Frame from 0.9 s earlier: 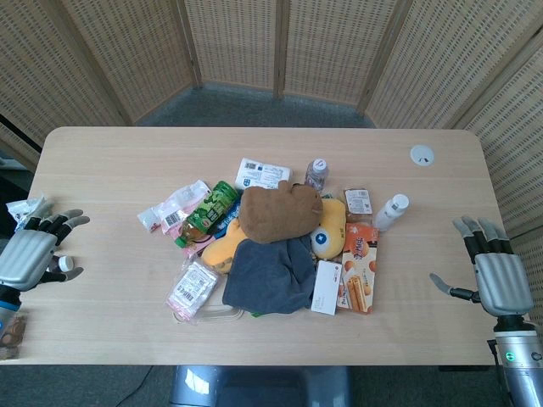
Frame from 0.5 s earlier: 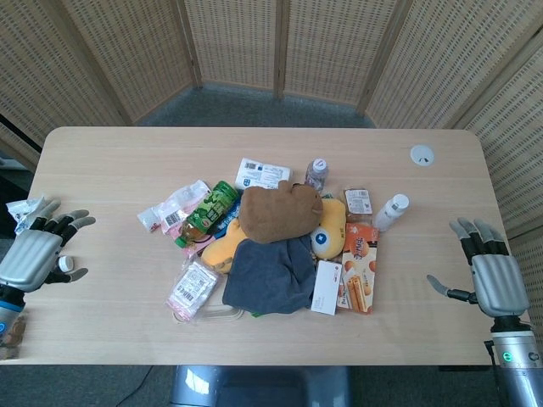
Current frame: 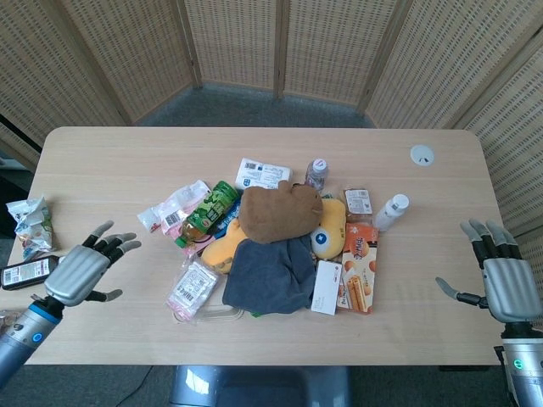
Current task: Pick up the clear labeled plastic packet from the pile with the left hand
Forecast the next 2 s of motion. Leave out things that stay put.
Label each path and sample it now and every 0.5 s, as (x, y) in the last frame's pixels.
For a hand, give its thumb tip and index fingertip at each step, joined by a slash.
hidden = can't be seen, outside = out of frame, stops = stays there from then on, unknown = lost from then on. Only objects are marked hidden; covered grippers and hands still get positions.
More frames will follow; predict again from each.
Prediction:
clear labeled plastic packet: (193, 289) (193, 289) (195, 290) (189, 278) (176, 259)
left robot hand: (121, 292)/(141, 244) (160, 317)/(183, 267) (182, 320)/(204, 280) (184, 300)/(197, 273) (176, 279)/(183, 257)
right robot hand: (436, 278)/(462, 224) (443, 281)/(470, 227) (451, 284)/(480, 231) (455, 285)/(485, 233) (454, 285)/(484, 232)

